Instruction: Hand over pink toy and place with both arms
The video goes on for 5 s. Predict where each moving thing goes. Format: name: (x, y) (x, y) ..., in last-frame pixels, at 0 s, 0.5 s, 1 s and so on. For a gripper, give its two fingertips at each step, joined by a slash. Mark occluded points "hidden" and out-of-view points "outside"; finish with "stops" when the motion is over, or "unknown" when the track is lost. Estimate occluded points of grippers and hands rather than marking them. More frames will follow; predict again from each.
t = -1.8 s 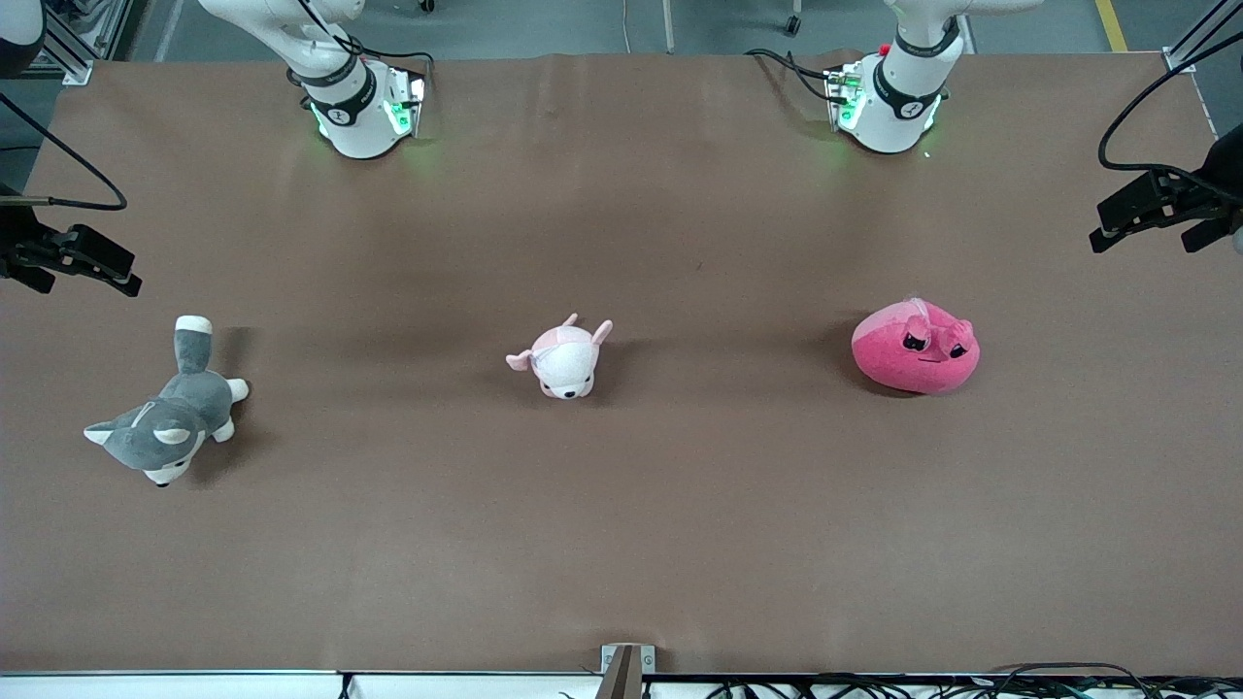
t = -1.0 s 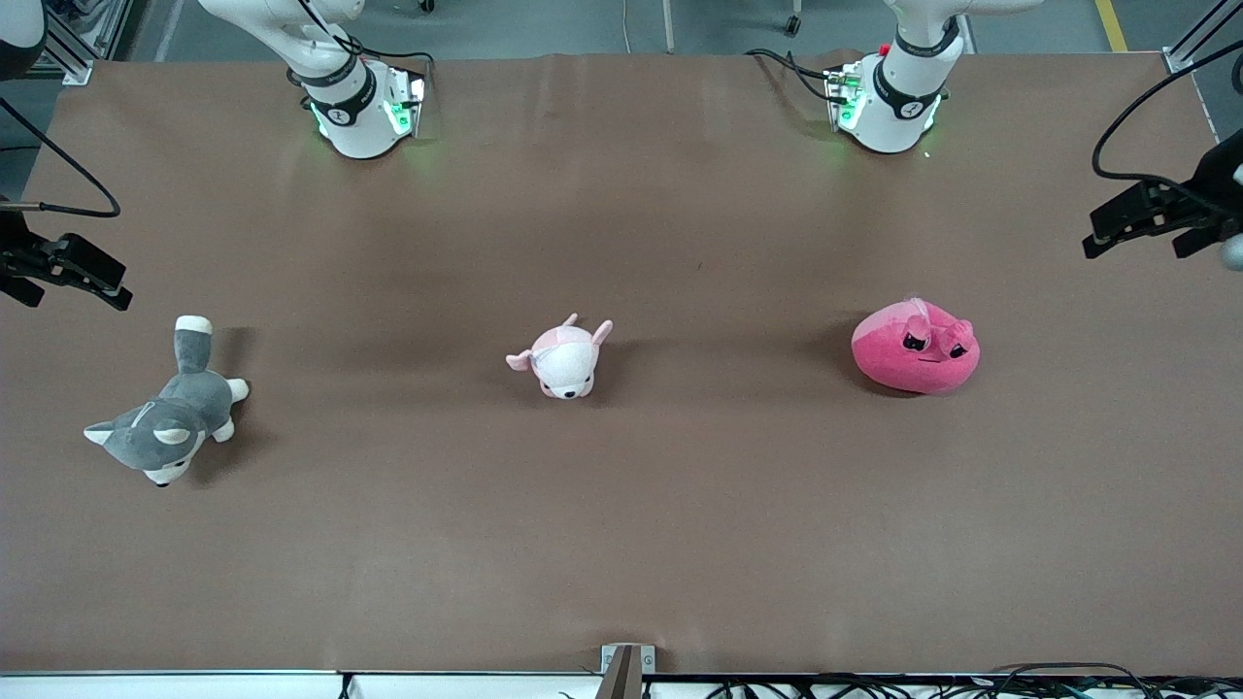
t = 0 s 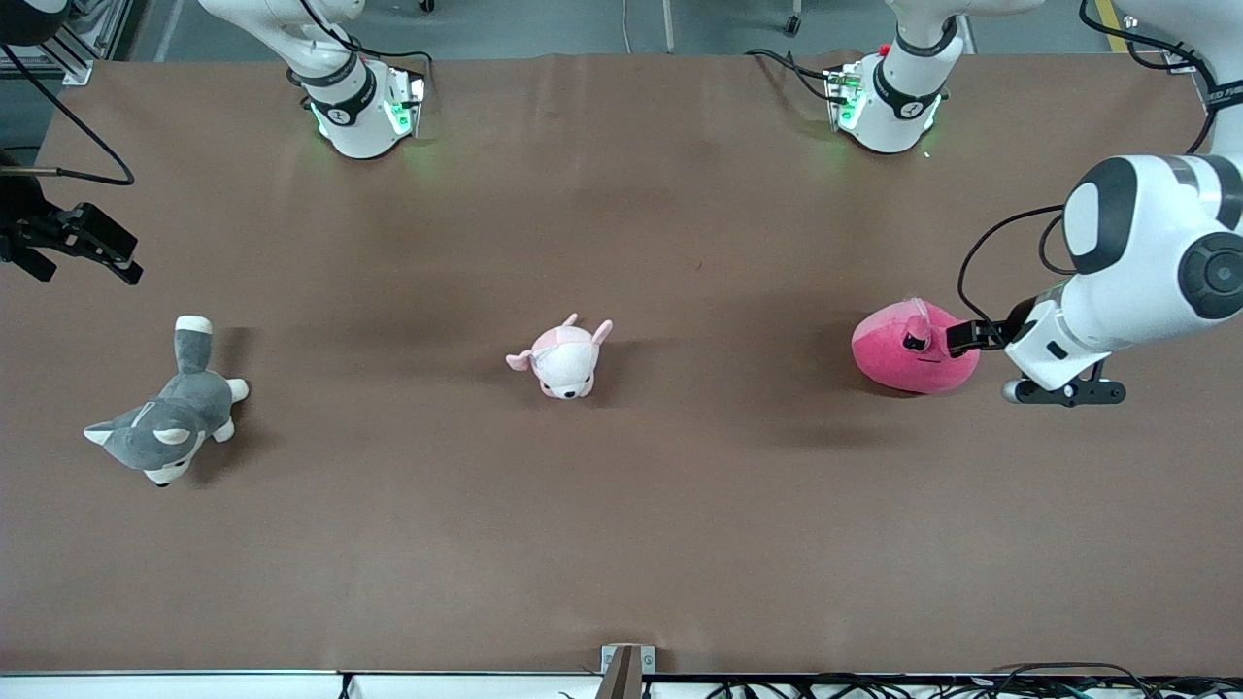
bright pink round plush toy: (915, 348) (915, 348) (916, 348) (893, 350) (832, 335) (694, 304) (592, 296) (574, 293) (555, 290) stops
robot's left gripper: (954, 345)/(1015, 346) (946, 342)/(986, 342) (958, 345)/(963, 345) (954, 347)/(959, 346) (875, 324)/(880, 323) (696, 253)/(702, 252) (560, 254)/(565, 253) (539, 245)/(545, 244) stops
robot's right gripper: (54, 275)/(134, 278) (45, 276)/(123, 279) (110, 280)/(179, 279) (148, 292)/(214, 288) (250, 290)/(285, 281) (337, 297)/(363, 285) (378, 284)/(407, 272) (405, 286)/(437, 275) (431, 266)/(463, 254) (464, 255)/(497, 241) (481, 255)/(514, 241)

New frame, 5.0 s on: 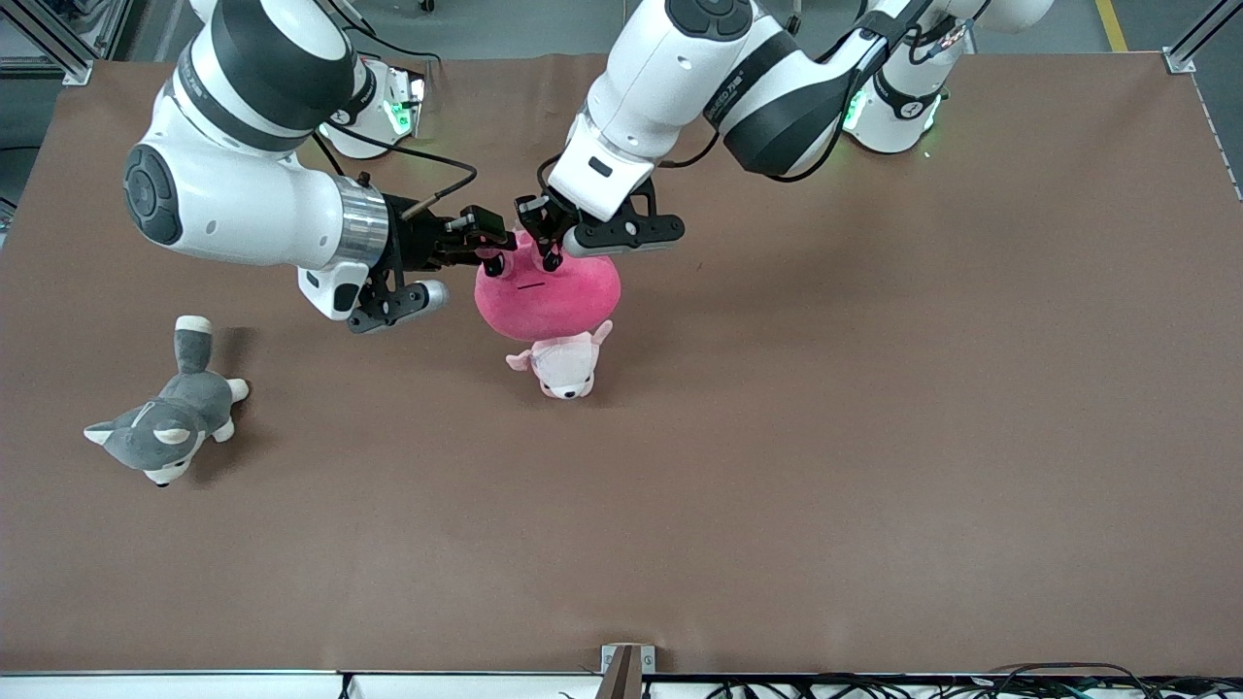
bright pink round plush toy: (548, 289) (549, 289) (550, 289) (539, 287) (530, 288) (473, 309) (398, 365) (366, 405) (361, 408) (364, 401) (366, 395)
robot's left gripper: (540, 248)/(546, 247) (541, 250)/(547, 249) (540, 249)/(546, 249) (540, 249)/(546, 248) (527, 254)/(572, 253) (573, 272)/(644, 272) (766, 251)/(844, 248) (940, 240)/(1021, 241) (1052, 249)/(1135, 251) (1082, 269)/(1168, 271) (1092, 280)/(1181, 284)
robot's right gripper: (481, 255)/(514, 241) (479, 257)/(514, 242) (483, 263)/(516, 249) (505, 248)/(511, 245) (498, 251)/(504, 249) (444, 274)/(450, 273) (361, 338)/(367, 338) (345, 390)/(351, 390) (318, 376)/(322, 375) (319, 377)/(323, 376) (330, 385)/(335, 383)

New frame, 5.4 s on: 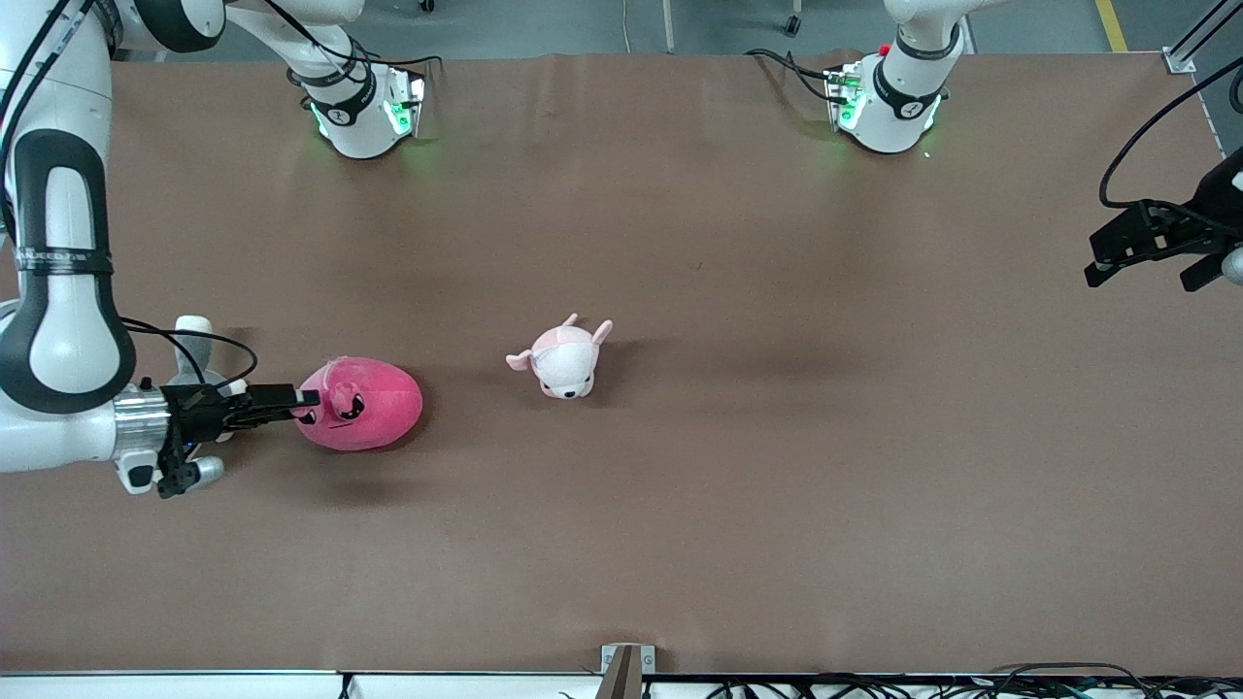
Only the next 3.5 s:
robot's right gripper: (295, 410)/(317, 397) (227, 408)/(264, 390) (172, 361)/(219, 347) (75, 315)/(142, 305) (3, 352)/(78, 354) (12, 318)/(88, 322) (19, 308)/(95, 314) (44, 272)/(122, 275)

